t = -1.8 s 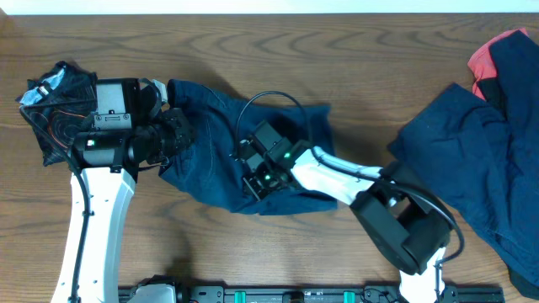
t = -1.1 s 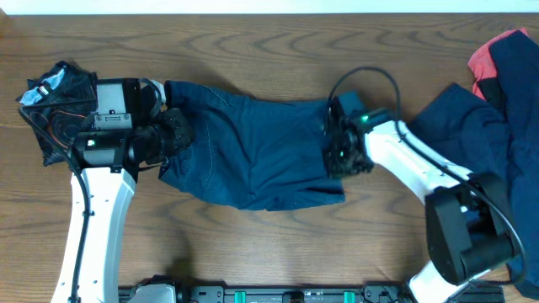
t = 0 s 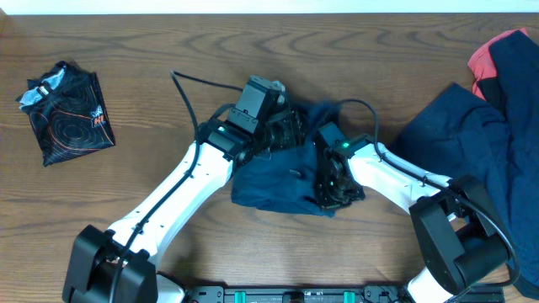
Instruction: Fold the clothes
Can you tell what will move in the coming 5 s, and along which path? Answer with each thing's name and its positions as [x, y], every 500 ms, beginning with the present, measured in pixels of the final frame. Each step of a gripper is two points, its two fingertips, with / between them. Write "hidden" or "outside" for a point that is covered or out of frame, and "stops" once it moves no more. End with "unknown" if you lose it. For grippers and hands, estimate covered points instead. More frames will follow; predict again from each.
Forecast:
navy blue shorts: [288, 160] [292, 158] [292, 158] [284, 161] [277, 160] [277, 160] [267, 152] [216, 115] [90, 100] [61, 117] [57, 128]
robot's left gripper: [286, 133]/[307, 128] [233, 104]/[256, 98] [241, 146]/[261, 140] [234, 201]/[256, 192] [207, 137]/[247, 127] [223, 124]/[256, 136] [247, 140]/[263, 147] [208, 118]/[209, 118] [47, 86]/[48, 86] outside/[31, 104] [109, 82]/[148, 73]
robot's right gripper: [329, 209]/[329, 209] [360, 142]/[361, 142] [313, 204]/[314, 204] [338, 168]/[338, 168] [343, 146]/[352, 146] [343, 148]/[356, 148] [343, 149]/[357, 149] [358, 146]/[372, 147] [368, 146]/[382, 147] [365, 148]/[385, 149] [351, 124]/[391, 125]

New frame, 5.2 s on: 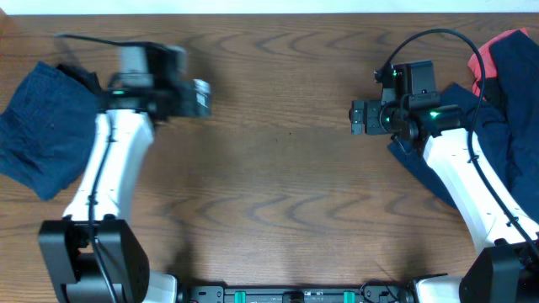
robot's left gripper: [178, 99]/[215, 102] [169, 134]/[213, 139] [149, 167]/[199, 175] [149, 168]/[199, 176] [149, 169]/[199, 176] [149, 169]/[199, 176] [149, 169]/[199, 177] [149, 169]/[199, 177] [147, 172]/[197, 180] [153, 180]/[199, 186] [157, 168]/[201, 172]
robot's right gripper: [351, 113]/[391, 110] [372, 110]/[419, 106] [397, 176]/[447, 175] [396, 211]/[445, 210] [401, 184]/[453, 180] [392, 164]/[445, 157] [382, 173]/[429, 164] stops

